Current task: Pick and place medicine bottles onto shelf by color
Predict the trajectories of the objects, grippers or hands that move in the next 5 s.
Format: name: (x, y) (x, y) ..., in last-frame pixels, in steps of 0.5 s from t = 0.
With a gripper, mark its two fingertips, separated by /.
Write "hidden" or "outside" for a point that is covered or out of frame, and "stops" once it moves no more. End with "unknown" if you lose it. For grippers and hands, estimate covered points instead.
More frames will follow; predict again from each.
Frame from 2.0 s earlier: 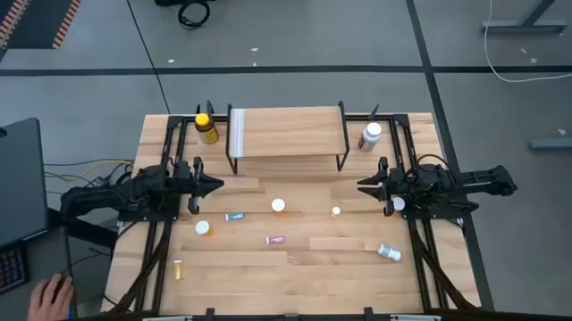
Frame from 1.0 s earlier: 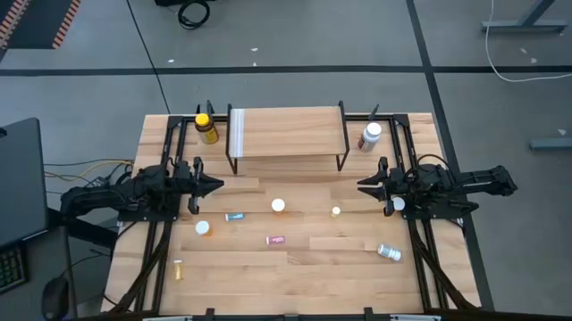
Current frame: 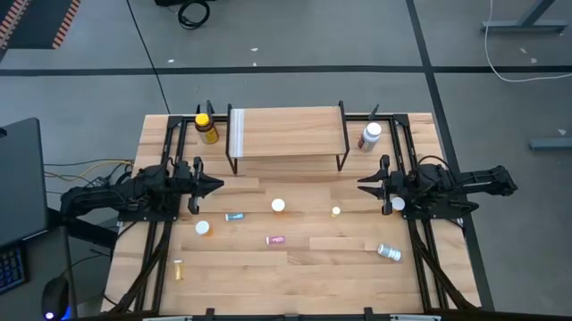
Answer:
large white medicine bottle: (369, 137) (369, 137) (369, 137) (369, 137) (369, 137) (369, 137) (369, 137) (369, 137) (369, 137) (369, 137) (369, 119)
robot's left gripper: (224, 182)/(224, 184) (224, 182)/(224, 183) (221, 179)/(221, 180) (215, 155)/(218, 161) (194, 135)/(207, 144) (187, 129)/(201, 137) (198, 133)/(212, 142) (198, 134)/(212, 142) (198, 133)/(212, 141) (198, 133)/(212, 141) (202, 135)/(215, 144)
robot's right gripper: (357, 187)/(356, 181) (358, 184)/(358, 178) (358, 182)/(358, 177) (364, 154)/(368, 149) (377, 139)/(388, 134) (372, 137)/(383, 132) (370, 138)/(381, 133) (371, 133)/(389, 127) (364, 130)/(382, 124) (364, 132)/(378, 128) (366, 120)/(379, 115)

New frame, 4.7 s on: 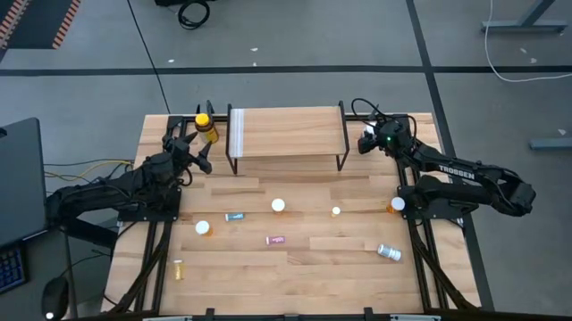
large white medicine bottle: (369, 136) (369, 108) (357, 104) (341, 105) (325, 107) stops
robot's left gripper: (198, 133)/(212, 141) (203, 135)/(216, 145) (203, 135)/(216, 145) (204, 136)/(216, 145) (204, 137)/(217, 146) (204, 137)/(217, 147) (205, 139)/(217, 148) (204, 139)/(216, 149) (198, 127)/(211, 135) (203, 120)/(212, 124) (198, 117)/(213, 124)
robot's right gripper: (365, 131)/(377, 128) (366, 104)/(379, 99) (344, 90)/(357, 83) (325, 100)/(337, 91) (321, 103)/(332, 94) (324, 98)/(337, 89) (322, 103)/(337, 92) (321, 96)/(337, 84) (319, 107)/(333, 93) (310, 123)/(323, 107) (308, 132)/(322, 116)

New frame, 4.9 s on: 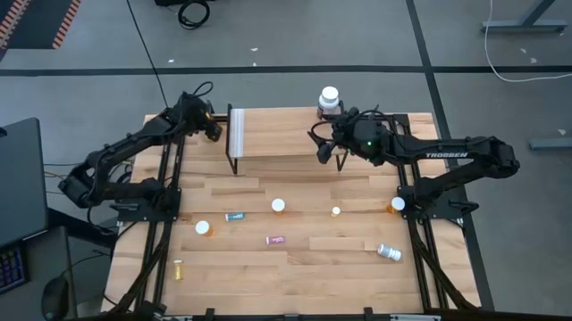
brown bottle with yellow cap: (208, 126) (208, 126) (207, 124) (206, 121) (204, 111) (211, 98) (234, 107) (243, 107) stops
robot's left gripper: (201, 116)/(214, 123) (194, 115)/(210, 122) (195, 113)/(211, 119) (197, 113)/(208, 118) (195, 101)/(206, 106) (198, 83)/(210, 90) (228, 94)/(238, 104) (238, 94)/(247, 104) (231, 91)/(242, 100) (232, 92)/(243, 100) (236, 93)/(246, 101)
robot's right gripper: (308, 131)/(321, 115) (308, 133)/(322, 117) (308, 135)/(321, 119) (308, 135)/(321, 119) (309, 137)/(322, 120) (311, 136)/(325, 120) (313, 137)/(327, 121) (312, 141)/(325, 125) stops

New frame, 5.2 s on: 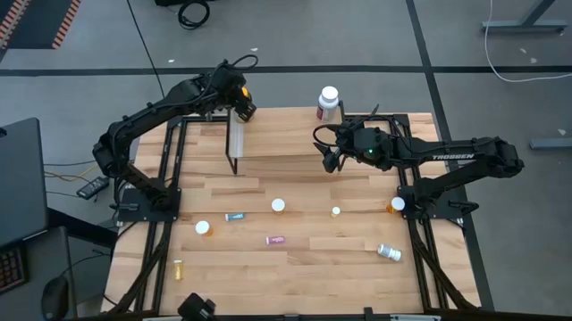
robot's left gripper: (234, 93)/(246, 102) (234, 86)/(248, 98) (236, 91)/(250, 106) (236, 115)/(248, 130) (230, 148)/(237, 164) (237, 172)/(240, 190) (238, 179)/(240, 197) stops
robot's right gripper: (313, 143)/(326, 127) (314, 143)/(326, 127) (313, 142)/(326, 127) (313, 142)/(326, 126) (305, 157)/(313, 138) (291, 196)/(297, 176) (280, 211)/(286, 192) (276, 216)/(281, 197) stops

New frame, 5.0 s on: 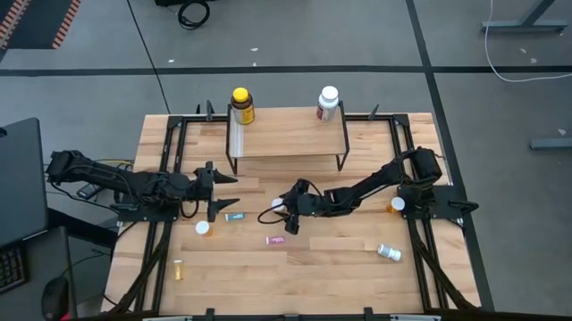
orange pill bottle with white cap: (278, 207) (278, 207) (278, 206) (292, 178) (314, 147) (328, 128) stops
robot's right gripper: (275, 212)/(279, 197) (275, 211)/(279, 197) (274, 210)/(278, 197) (284, 184)/(289, 172) (315, 142)/(324, 132) (324, 126)/(334, 119) (322, 128)/(332, 120) (322, 128)/(333, 120) (320, 127)/(333, 118) (318, 149)/(328, 137) (327, 182)/(337, 169)

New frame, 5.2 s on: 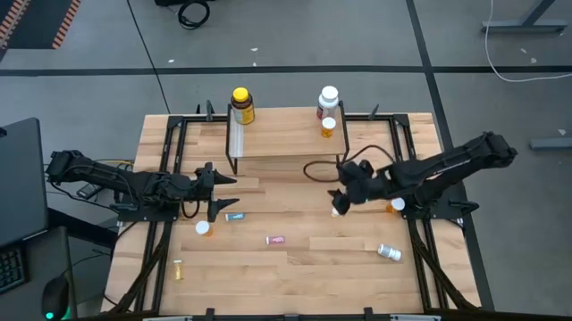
robot's right gripper: (328, 192)/(338, 179) (329, 215)/(340, 202) (331, 218)/(344, 207) (332, 217)/(344, 207) (333, 216)/(342, 208) (331, 214)/(340, 207) (331, 213)/(339, 207) (333, 214)/(338, 209) (326, 202)/(331, 197) (316, 175)/(320, 169) (312, 151)/(317, 144)

